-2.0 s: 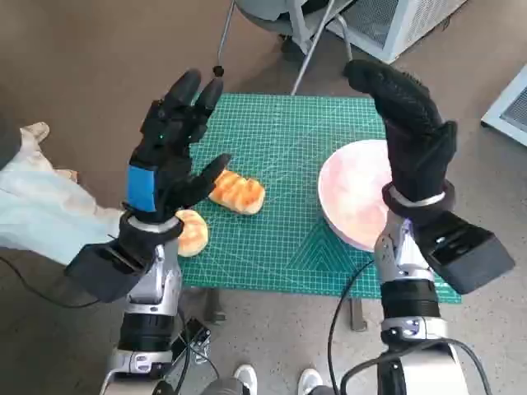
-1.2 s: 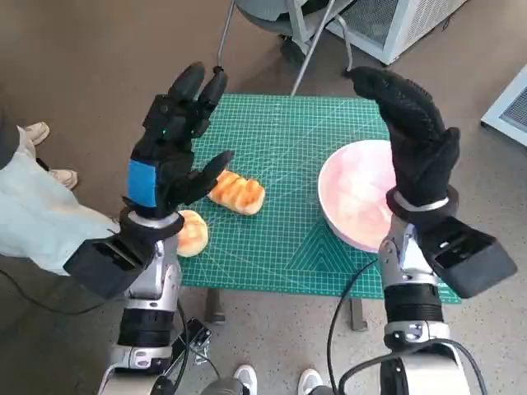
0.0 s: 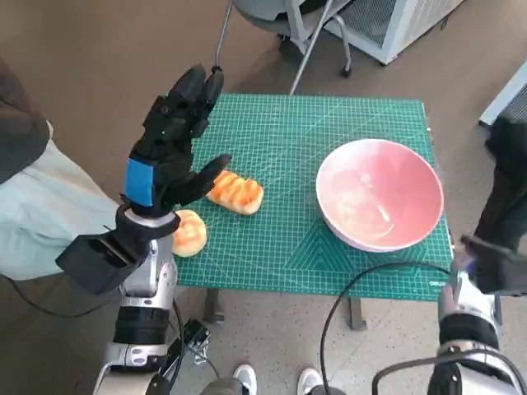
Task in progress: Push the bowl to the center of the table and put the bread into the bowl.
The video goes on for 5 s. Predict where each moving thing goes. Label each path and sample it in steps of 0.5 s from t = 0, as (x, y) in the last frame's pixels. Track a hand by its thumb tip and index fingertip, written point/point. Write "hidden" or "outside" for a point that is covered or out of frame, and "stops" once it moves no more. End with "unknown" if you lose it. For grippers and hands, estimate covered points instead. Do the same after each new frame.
pink bowl: (380, 195) (380, 195) (360, 194) (342, 191) (327, 186) (321, 184) stops
hand on the left: (229, 156)/(219, 72) (225, 160)/(212, 76) (218, 161)/(204, 78) (212, 164)/(198, 84) (208, 167)/(194, 93) (209, 171)/(199, 99) (216, 171)/(227, 107) (215, 176)/(238, 131) (217, 192)/(244, 161) (222, 202)/(250, 172) (219, 205)/(246, 179)
hand on the right: (525, 148)/(500, 123) (500, 184)/(468, 162) (473, 168)/(441, 152) (453, 152)/(421, 141) (443, 136)/(410, 127) (452, 123)/(417, 112) (477, 101)/(413, 62) (483, 124)/(395, 60) (480, 150)/(390, 72) (478, 161)/(389, 81) (478, 165)/(389, 85)

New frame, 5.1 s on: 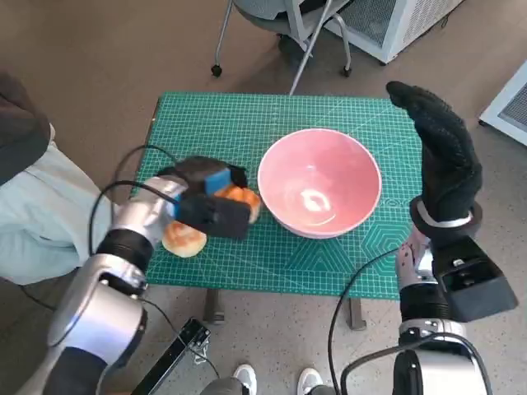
oblong ridged bread: (231, 200) (210, 135) (260, 105) (309, 141) (319, 172) (320, 185) (321, 197) stops
round bread bun: (186, 233) (186, 233) (186, 233) (186, 233) (186, 233) (186, 233) (186, 233) (186, 233) (189, 229) (190, 209) (187, 163)
hand on the left: (218, 206)/(245, 180) (190, 150)/(222, 110) (237, 122)/(276, 77) (289, 155)/(329, 117) (271, 183)/(312, 141) (225, 196)/(267, 140) (179, 209)/(222, 138) (160, 240)/(200, 177) (167, 241)/(208, 194) (169, 224)/(209, 183) (162, 180)/(197, 132)
hand on the right: (478, 166)/(390, 86) (478, 166)/(390, 86) (476, 163)/(387, 87) (473, 164)/(383, 88) (474, 166)/(384, 89) (479, 169)/(388, 91) (483, 172)/(392, 93) (477, 171)/(385, 98) stops

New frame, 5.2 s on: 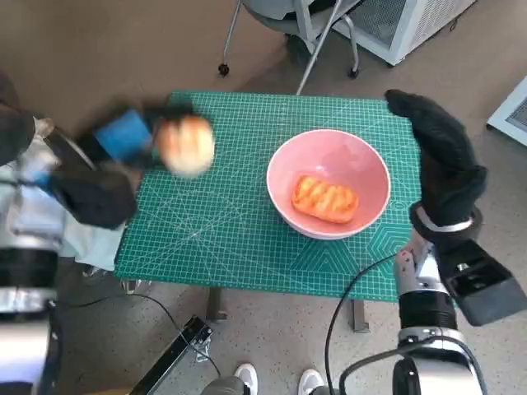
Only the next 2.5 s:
round bread bun: (185, 145) (266, 100) (291, 171) (292, 182) (293, 193) (293, 200)
hand on the left: (160, 163)/(192, 111) (236, 120)/(295, 66) (271, 180)/(317, 151) (258, 147)/(280, 93) (246, 114)/(242, 35) (238, 95)/(220, 0)
hand on the right: (483, 169)/(388, 95) (478, 168)/(384, 95) (476, 165)/(382, 94) (489, 156)/(394, 80) (503, 146)/(406, 66) (511, 140)/(413, 58)

